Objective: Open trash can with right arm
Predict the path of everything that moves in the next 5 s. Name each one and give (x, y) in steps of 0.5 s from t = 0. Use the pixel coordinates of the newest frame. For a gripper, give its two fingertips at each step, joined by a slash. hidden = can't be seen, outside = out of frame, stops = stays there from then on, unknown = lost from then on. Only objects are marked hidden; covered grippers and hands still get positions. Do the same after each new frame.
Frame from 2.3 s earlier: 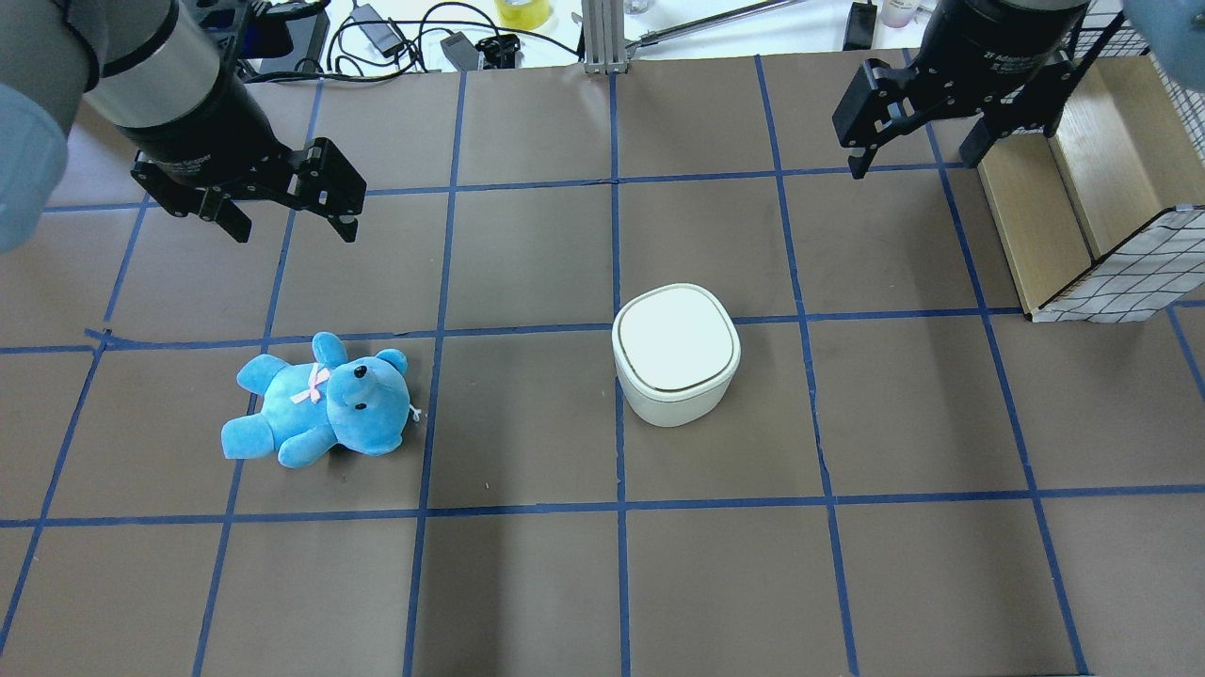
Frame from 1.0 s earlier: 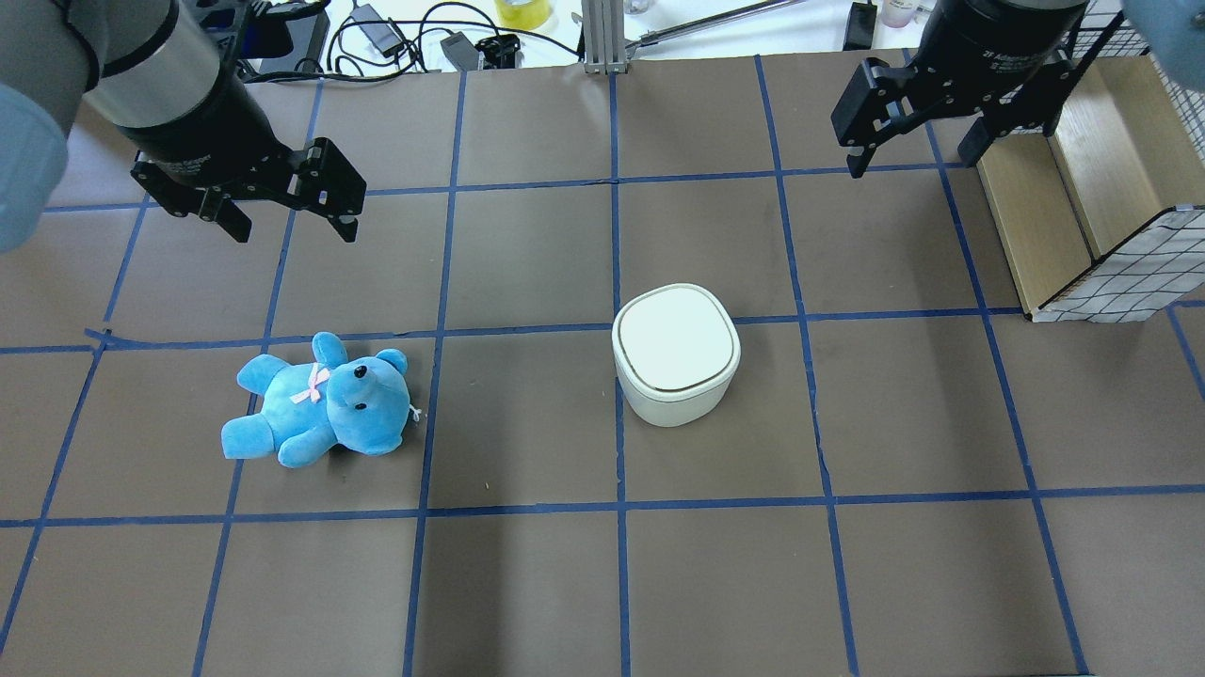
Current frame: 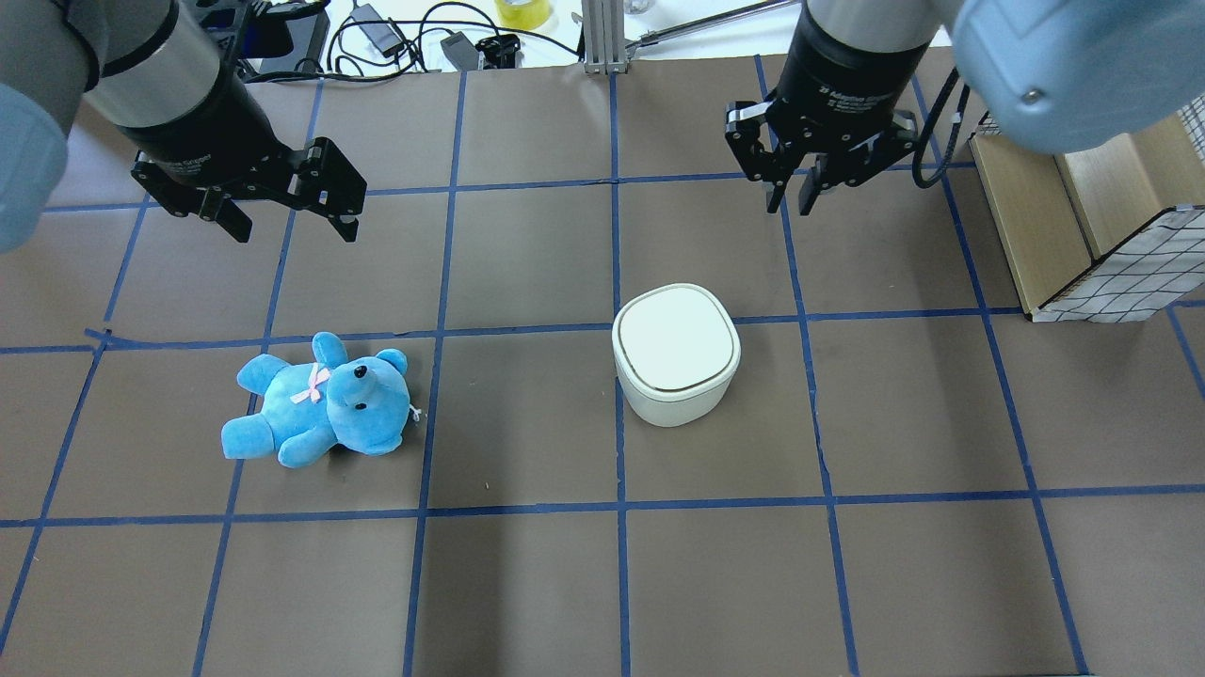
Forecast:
robot's right gripper: (772, 203)/(802, 205) (692, 260)/(692, 260) (679, 327)/(680, 327) (700, 313)/(700, 313) (696, 307)/(696, 307) (692, 327)/(693, 327) (692, 339)/(692, 339) (696, 324)/(697, 324) (710, 302)/(710, 302) (764, 258)/(764, 258) (854, 220)/(855, 220)

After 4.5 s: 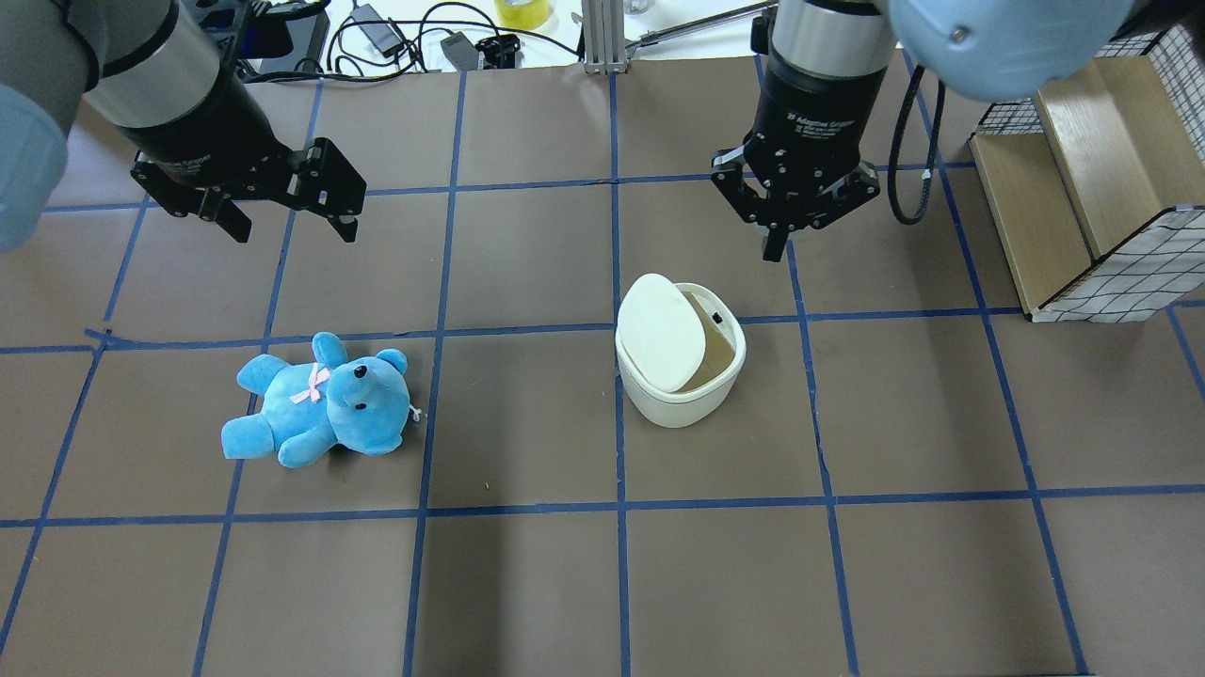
robot's right gripper: (770, 254)/(771, 254) (858, 219)/(858, 219) (875, 208)/(908, 203) (850, 199)/(947, 183) (848, 180)/(949, 169) (855, 179)/(959, 172) (881, 185)/(984, 174) (884, 179)/(992, 179) (881, 182)/(988, 183) (876, 191)/(982, 194) (867, 204)/(973, 207)

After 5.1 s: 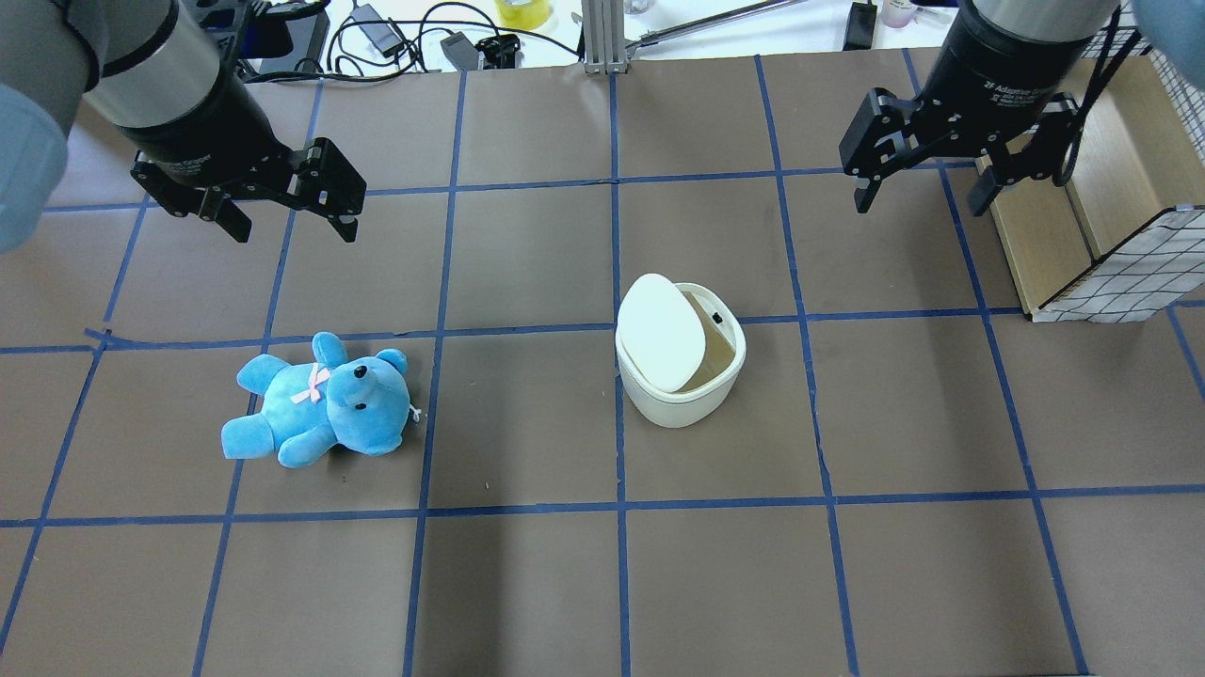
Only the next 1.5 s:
robot's right gripper: (864, 204)/(969, 208) (833, 205)/(936, 205) stops

